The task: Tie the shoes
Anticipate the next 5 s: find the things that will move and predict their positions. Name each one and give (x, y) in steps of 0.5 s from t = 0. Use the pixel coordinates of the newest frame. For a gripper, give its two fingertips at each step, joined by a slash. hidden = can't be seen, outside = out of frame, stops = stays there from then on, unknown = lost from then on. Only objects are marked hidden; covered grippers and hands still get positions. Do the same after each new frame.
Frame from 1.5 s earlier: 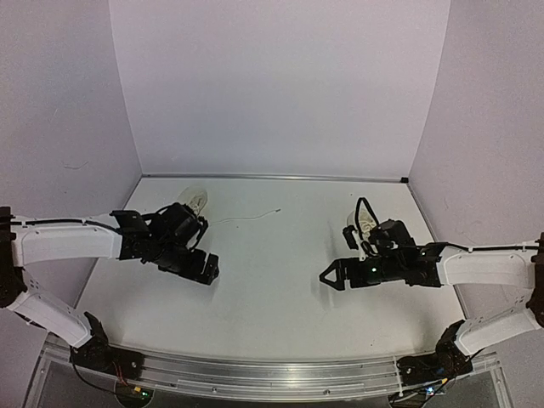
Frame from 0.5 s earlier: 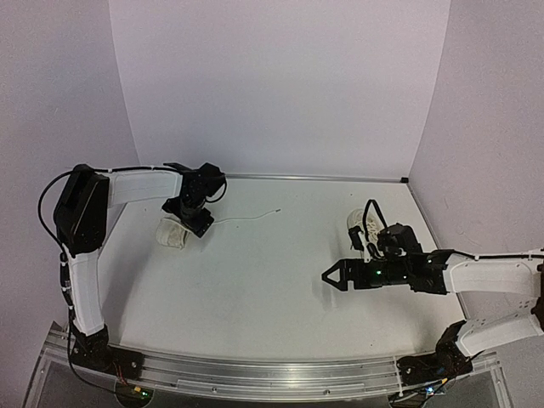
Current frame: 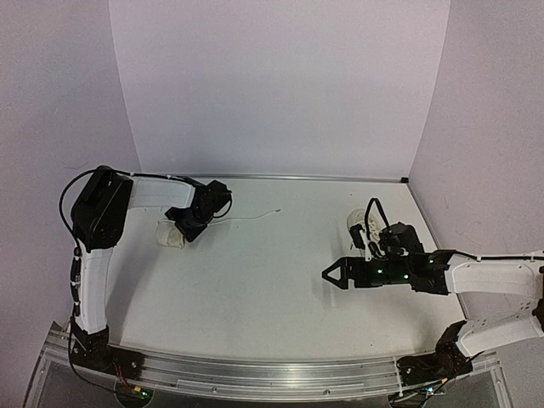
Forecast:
white sneaker: (182, 218) (211, 214) (241, 211) (255, 211) (237, 251) (225, 247) (221, 247) (216, 245) (216, 245) (232, 257) (249, 270)
white shoelace: (201, 218) (222, 215) (244, 212) (265, 215) (244, 251) (236, 247) (233, 246) (230, 244) (230, 244) (243, 253) (257, 263)
left gripper: (189, 241)/(193, 235) (206, 231)/(208, 227) (224, 221)/(224, 218) (234, 221)/(232, 219) (223, 261)/(221, 258) (215, 255)/(213, 254) (211, 253)/(208, 252) (206, 252)/(204, 250) (206, 252)/(204, 250) (221, 266)/(219, 264) (237, 281)/(235, 278)
right gripper: (322, 276)/(322, 272) (323, 274)/(322, 270) (323, 272)/(322, 267) (323, 271)/(322, 267) (321, 274)/(320, 270) (311, 286)/(310, 281) (275, 291)/(273, 285) (258, 293)/(252, 287) (258, 291)/(245, 277) (276, 278)/(267, 269) (295, 265)/(290, 259)

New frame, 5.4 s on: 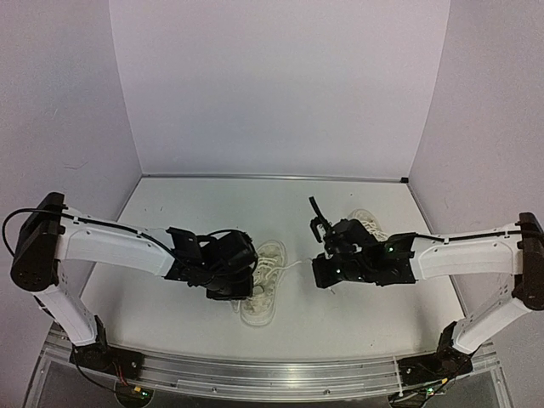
white shoelace: (269, 273) (269, 274) (269, 274) (269, 274) (269, 274) (270, 273) (271, 273) (270, 271) (267, 262) (261, 266) (253, 273)
left gripper: (254, 294)/(252, 292) (271, 292)/(272, 284) (222, 279)/(230, 266) (207, 306)/(226, 297) (205, 300)/(222, 297) (208, 300)/(221, 301) (219, 299)/(222, 299) (214, 257)/(217, 255) (194, 252)/(195, 250) (198, 269)/(199, 267) (206, 291)/(207, 288)
right gripper: (313, 264)/(312, 261) (317, 269)/(316, 266) (315, 272)/(314, 269) (316, 272)/(315, 269) (320, 273)/(320, 269) (325, 273)/(325, 270) (329, 274)/(329, 271) (345, 266)/(345, 263) (314, 233)/(314, 229) (265, 240)/(264, 236) (210, 256)/(208, 252)

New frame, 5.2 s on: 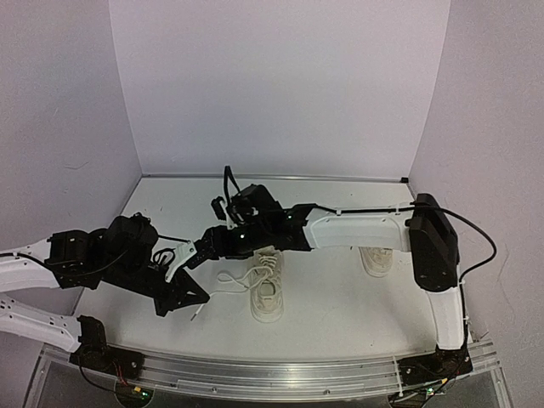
white shoelace: (250, 275) (250, 273) (250, 269) (251, 268) (253, 267) (257, 265) (260, 267) (261, 269) stops
left gripper: (209, 299)/(210, 297) (215, 275)/(216, 272) (221, 248)/(223, 246) (225, 239)/(226, 236) (234, 239)/(235, 235) (253, 231)/(254, 228) (265, 239)/(266, 236) (272, 250)/(273, 247) (272, 261)/(273, 259) (272, 266)/(272, 264) (271, 266)/(272, 264)
right gripper: (188, 262)/(186, 258) (220, 263)/(218, 260) (254, 265)/(252, 262) (265, 270)/(263, 267) (267, 270)/(265, 267) (271, 267)/(269, 264) (273, 267)/(271, 264) (274, 267)/(272, 264) (274, 265)/(273, 263) (271, 274)/(269, 271) (265, 284)/(264, 282)

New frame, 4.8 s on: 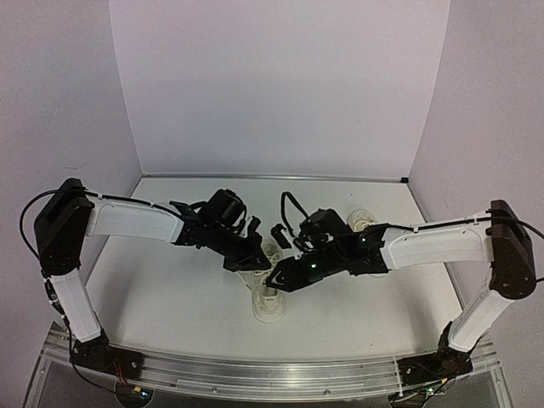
left gripper: (270, 268)/(271, 265) (273, 263)/(274, 261) (264, 263)/(273, 258) (240, 255)/(254, 251) (240, 276)/(250, 273) (233, 275)/(236, 273) (200, 252)/(202, 249) (173, 249)/(175, 245) (164, 264)/(166, 260) (175, 269)/(176, 265) (173, 247)/(190, 242)
right gripper: (266, 285)/(265, 282) (263, 284)/(262, 281) (268, 280)/(267, 278) (284, 277)/(283, 274) (292, 279)/(291, 277) (312, 276)/(311, 273) (351, 267)/(351, 263) (379, 275)/(378, 271) (389, 289)/(389, 286) (379, 291)/(379, 287) (368, 272)/(360, 256)

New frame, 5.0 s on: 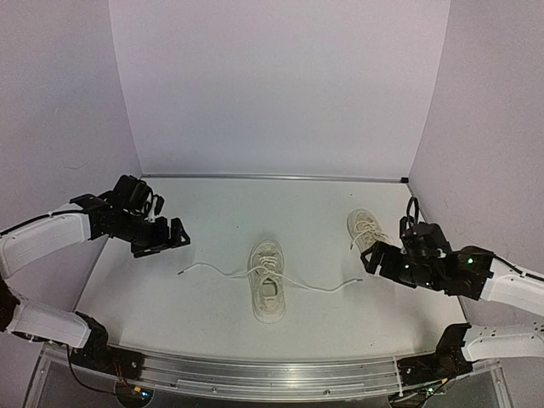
left gripper: (173, 247)/(190, 242) (198, 243)/(213, 230) (206, 259)/(227, 251) (211, 282)/(230, 284) (235, 278)/(241, 277) (238, 277)/(241, 276) (247, 265)/(249, 263) (260, 257)/(261, 254) (266, 256)/(268, 253) (269, 258)/(269, 255) (271, 261)/(272, 259)
right gripper: (368, 272)/(360, 256) (339, 247)/(329, 232) (326, 224)/(320, 217) (319, 228)/(317, 223) (319, 229)/(317, 224) (317, 230)/(316, 225) (306, 246)/(305, 241) (287, 252)/(286, 247) (273, 255)/(272, 251) stops

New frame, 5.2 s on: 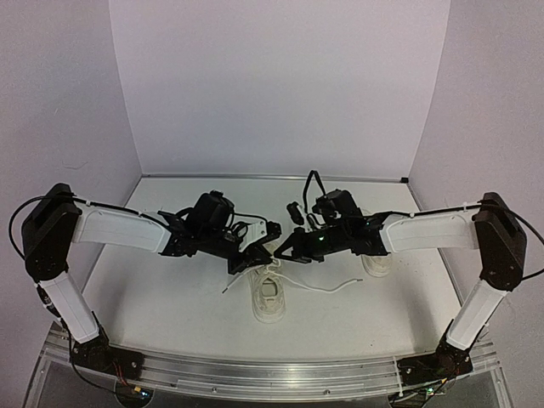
right gripper: (275, 256)/(274, 253) (276, 253)/(276, 250) (277, 252)/(276, 248) (277, 252)/(276, 248) (277, 256)/(276, 253) (278, 260)/(277, 255) (280, 261)/(278, 255) (280, 263)/(278, 256) (301, 270)/(298, 264) (336, 287)/(329, 281) (341, 295)/(333, 289)

